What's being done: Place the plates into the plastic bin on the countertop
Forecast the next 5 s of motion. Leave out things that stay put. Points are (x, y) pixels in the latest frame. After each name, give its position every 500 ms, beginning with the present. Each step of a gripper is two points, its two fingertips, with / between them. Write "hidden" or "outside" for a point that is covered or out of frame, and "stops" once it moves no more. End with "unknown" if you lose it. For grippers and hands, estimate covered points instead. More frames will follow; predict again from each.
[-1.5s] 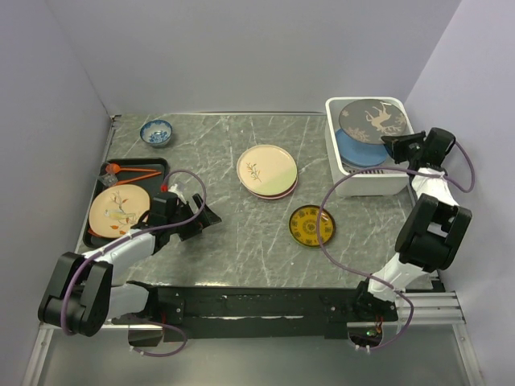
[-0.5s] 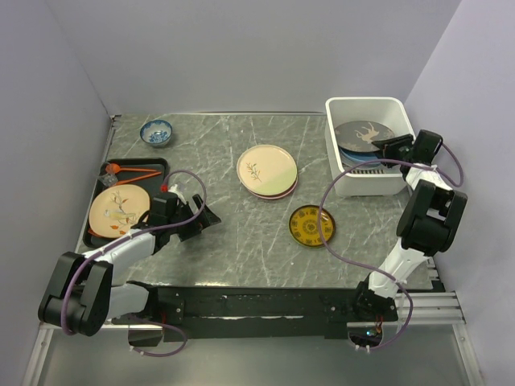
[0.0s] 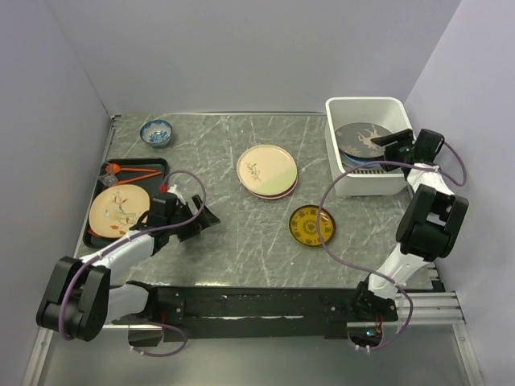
robot's left gripper: (199, 231)/(218, 220) (199, 229)/(218, 218) (199, 226)/(219, 215) (202, 215)/(221, 204) (216, 197)/(231, 188) (229, 185)/(240, 177) (238, 171)/(246, 165) (244, 169)/(245, 168) (244, 170)/(244, 170) stops
robot's right gripper: (373, 140)/(376, 156) (385, 131)/(391, 148) (374, 131)/(383, 147) (338, 156)/(349, 168) (315, 173)/(326, 181) (303, 188)/(315, 196) (302, 189)/(313, 197) (301, 190)/(312, 198) (301, 193)/(312, 201) stops

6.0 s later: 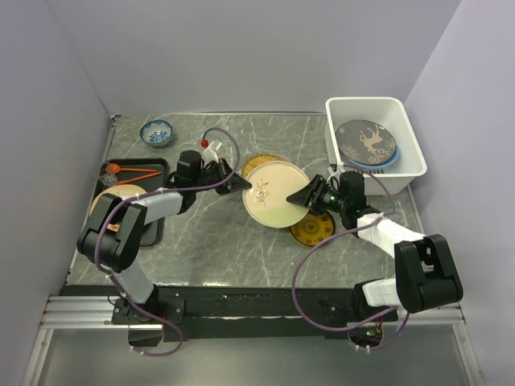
cream and green sprig plate: (276, 194) (273, 192) (277, 201) (284, 206) (294, 207) (305, 192) (315, 176) (322, 166) (333, 148) (344, 138) (357, 130)
robot's left gripper: (250, 185)/(251, 185) (244, 186)/(245, 186) (239, 183)/(253, 179) (232, 181)/(250, 177) (229, 184)/(247, 180) (224, 185)/(244, 180) (223, 187)/(243, 182) (224, 192)/(243, 187) (224, 195)/(243, 190) (226, 199)/(244, 193) (226, 200)/(244, 194)
robot's right gripper: (287, 198)/(293, 203) (287, 196)/(288, 197) (289, 202)/(291, 204) (296, 209)/(298, 211) (305, 212)/(307, 213) (316, 200)/(318, 201) (326, 180)/(328, 182) (333, 171)/(334, 174) (343, 156)/(344, 158) (351, 145)/(352, 147) (364, 139)/(364, 141)

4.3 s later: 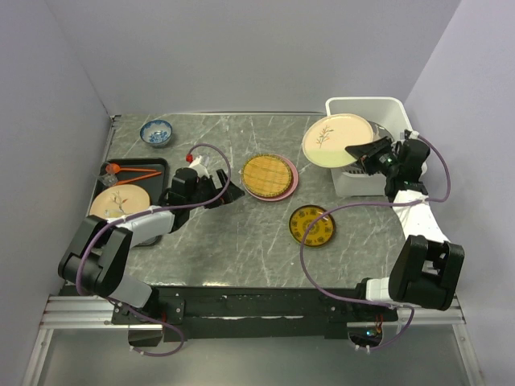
cream and green sprig plate: (338, 141) (353, 133) (362, 125) (367, 125) (368, 131) (371, 138) (372, 142) (372, 147) stops
robot's left gripper: (226, 198)/(244, 192) (226, 199)/(244, 194) (226, 201)/(244, 196) (226, 204)/(244, 198) (225, 204)/(244, 198) (225, 204)/(244, 198) (226, 204)/(244, 198) (226, 201)/(244, 196) (226, 201)/(244, 196) (227, 200)/(245, 195) (236, 192)/(247, 188)
robot's right gripper: (348, 147)/(348, 150) (361, 141)/(361, 143) (369, 135)/(369, 137) (373, 134)/(373, 137) (374, 138)/(373, 141) (376, 138)/(376, 146) (375, 144)/(380, 161) (382, 150)/(392, 168) (392, 140)/(405, 160) (357, 134)/(371, 150) (333, 158)/(348, 170)

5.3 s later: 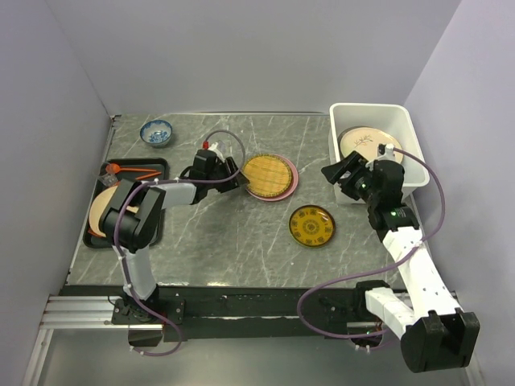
robot's left gripper: (239, 185)/(249, 181) (242, 179)/(248, 176) (244, 177)/(244, 176) (241, 175)/(241, 175) (238, 170)/(239, 169) (234, 165)/(234, 165) (227, 188)/(235, 180) (234, 185)/(241, 178) (243, 184)/(243, 184) (242, 181)/(242, 181) (241, 179)/(241, 178)
robot's right gripper: (323, 169)/(338, 180) (322, 170)/(337, 181) (321, 172)/(336, 183) (320, 176)/(335, 186) (314, 177)/(328, 187) (300, 185)/(313, 194) (290, 190)/(304, 198) stops

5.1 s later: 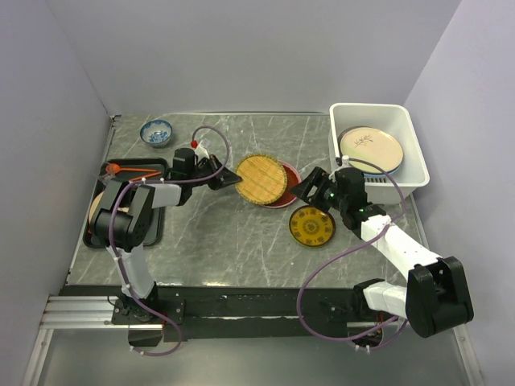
woven bamboo plate: (261, 179) (265, 181) (269, 187) (268, 191) (268, 194) (273, 202) (272, 204) (270, 201) (288, 186) (309, 168) (328, 150)
robot's left gripper: (241, 179)/(241, 179) (244, 180)/(244, 180) (247, 185)/(247, 185) (246, 189)/(246, 189) (248, 193)/(248, 193) (240, 192)/(252, 186) (210, 193)/(230, 184) (210, 195)/(231, 186) (213, 199)/(234, 190) (212, 201)/(232, 192) (224, 208)/(245, 201)
robot's right gripper: (290, 190)/(304, 199) (290, 190)/(304, 199) (283, 193)/(297, 201) (279, 196)/(287, 200) (283, 199)/(283, 199) (287, 205)/(287, 206) (283, 207)/(284, 207) (283, 204)/(283, 204) (288, 194)/(288, 194) (315, 175)/(315, 175) (342, 157)/(342, 158)

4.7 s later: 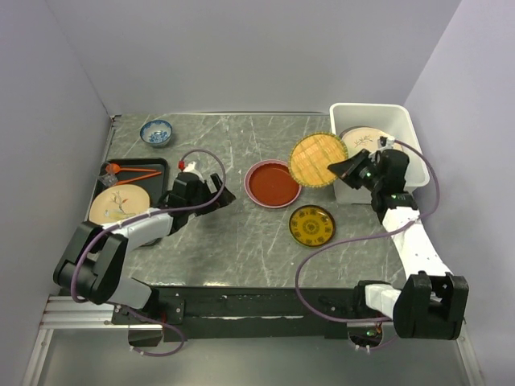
woven bamboo plate: (319, 159) (337, 143) (358, 137) (366, 138) (368, 141) (367, 144) (368, 148) stops
robot's left gripper: (213, 205)/(234, 197) (230, 212)/(251, 206) (227, 210)/(249, 206) (225, 206)/(247, 203) (229, 212)/(250, 210) (228, 210)/(249, 208) (226, 210)/(248, 208) (227, 210)/(248, 208) (230, 214)/(251, 212) (232, 214)/(253, 211) (232, 209)/(254, 206)
robot's right gripper: (330, 167)/(330, 167) (350, 151)/(350, 151) (369, 146)/(369, 146) (374, 153)/(374, 153) (375, 152)/(375, 153) (374, 154)/(374, 155) (375, 155)/(375, 156) (377, 152)/(378, 162) (387, 145)/(393, 163) (370, 133)/(381, 147) (340, 146)/(352, 158)

